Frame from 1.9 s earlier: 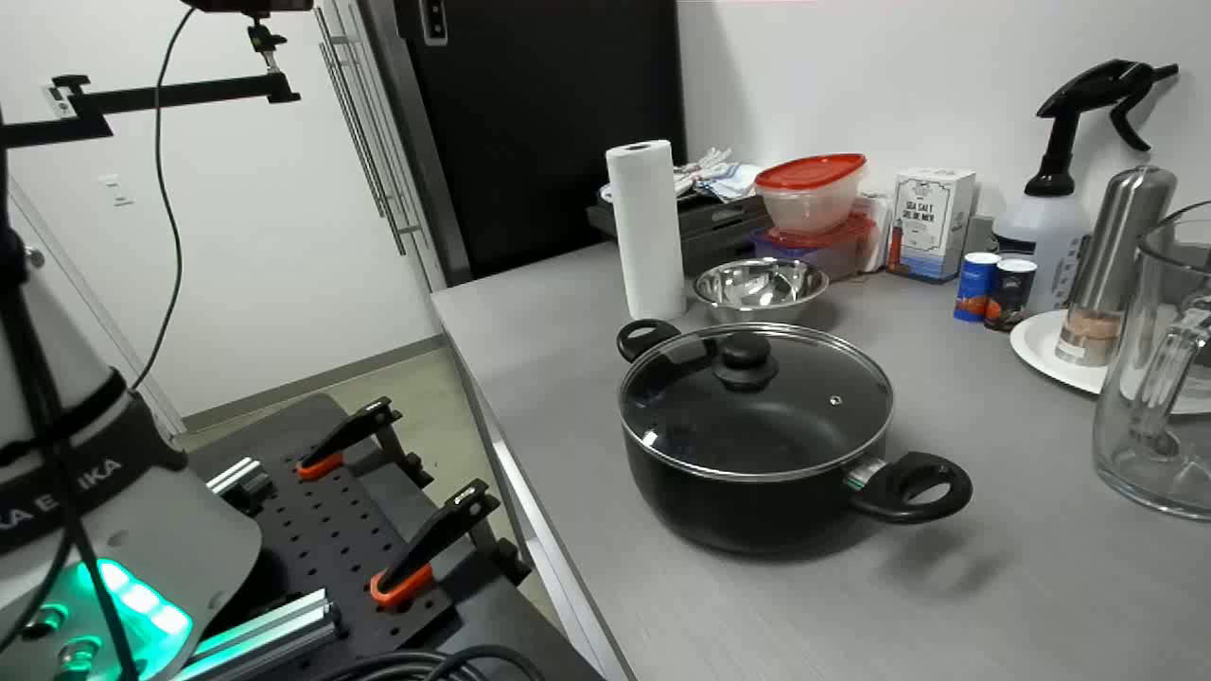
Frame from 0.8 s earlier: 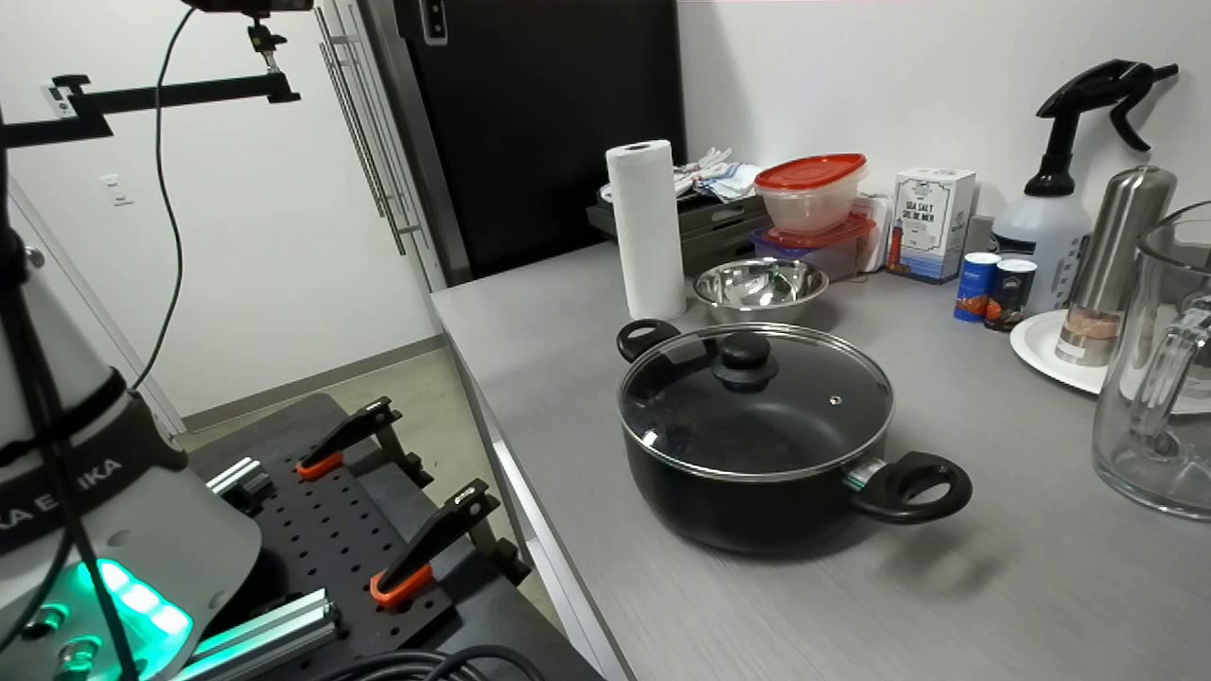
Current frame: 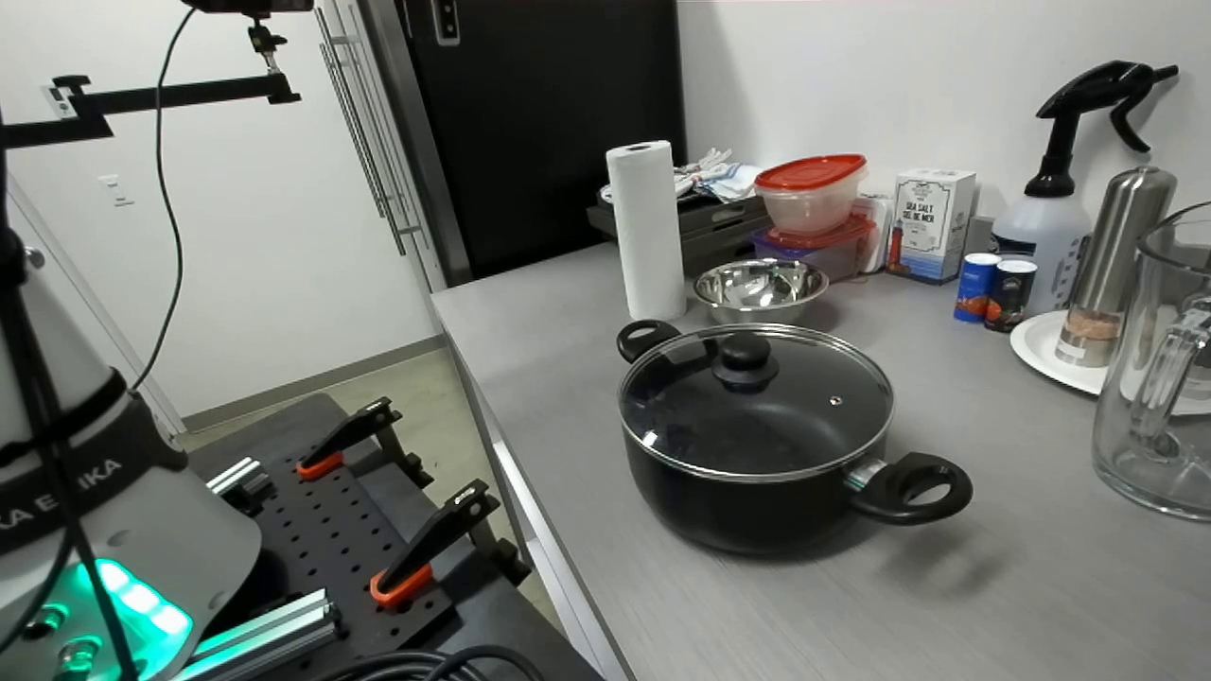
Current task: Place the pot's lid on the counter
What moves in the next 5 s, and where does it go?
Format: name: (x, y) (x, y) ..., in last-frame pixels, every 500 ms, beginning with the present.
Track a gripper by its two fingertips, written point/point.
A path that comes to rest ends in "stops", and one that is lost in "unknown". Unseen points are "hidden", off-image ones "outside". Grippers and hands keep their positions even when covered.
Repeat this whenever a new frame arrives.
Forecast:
gripper: (451, 43)/(425, 38) (518, 54)/(492, 46) (585, 81)/(556, 78) (650, 108)/(616, 106) (715, 142)/(676, 133) (768, 182)/(719, 167) (794, 229)/(741, 208) (800, 281)/(750, 250) (791, 326)/(747, 288) (773, 357)/(732, 316) (759, 373)/(722, 329)

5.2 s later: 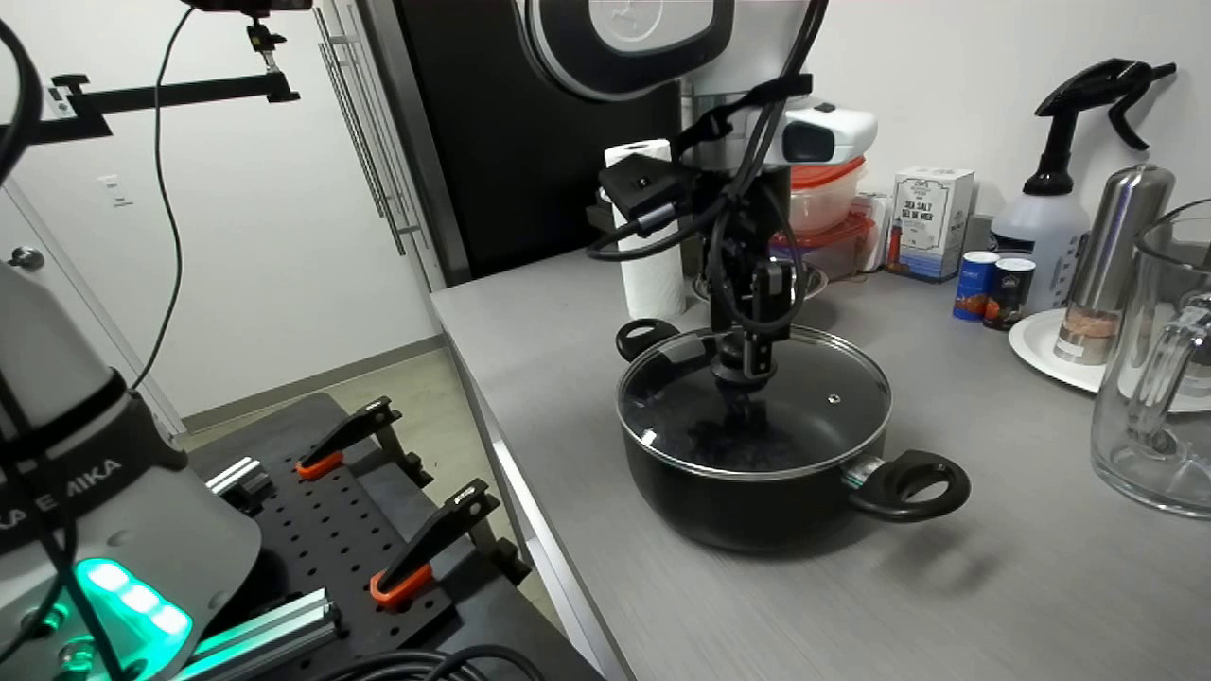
glass pot lid with black knob: (755, 399) (755, 399) (755, 396) (767, 363) (770, 329) (728, 300) (669, 282) (641, 281) (625, 285) (609, 289) (611, 310)
gripper: (757, 374)/(723, 332) (750, 372)/(731, 348) (750, 371)/(731, 347) (761, 335)/(740, 313) (768, 297)/(744, 279) (725, 271)/(703, 260) (667, 254)/(646, 250) (628, 247)/(608, 246) (611, 254)/(591, 254) (611, 265)/(590, 265) (616, 288)/(593, 286)

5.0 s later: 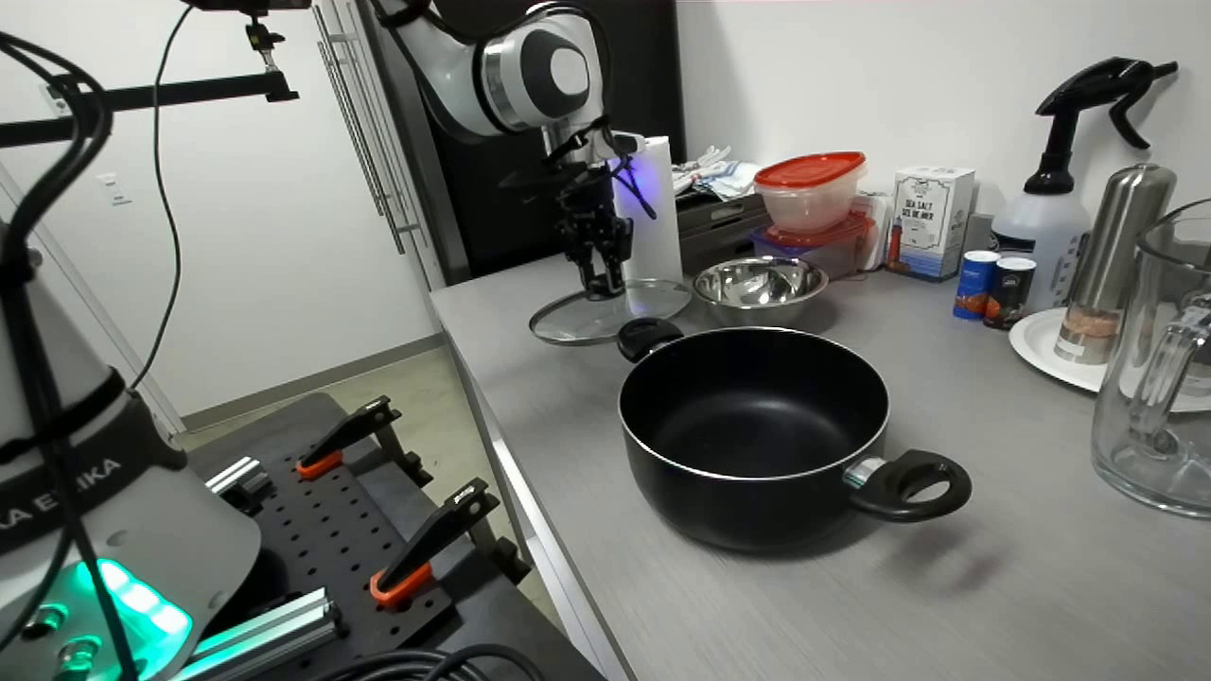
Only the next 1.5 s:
glass pot lid with black knob: (611, 310) (624, 332) (633, 344) (642, 355)
gripper: (616, 288)/(593, 286) (630, 312)/(608, 307) (642, 332)/(619, 326) (649, 338)/(626, 331)

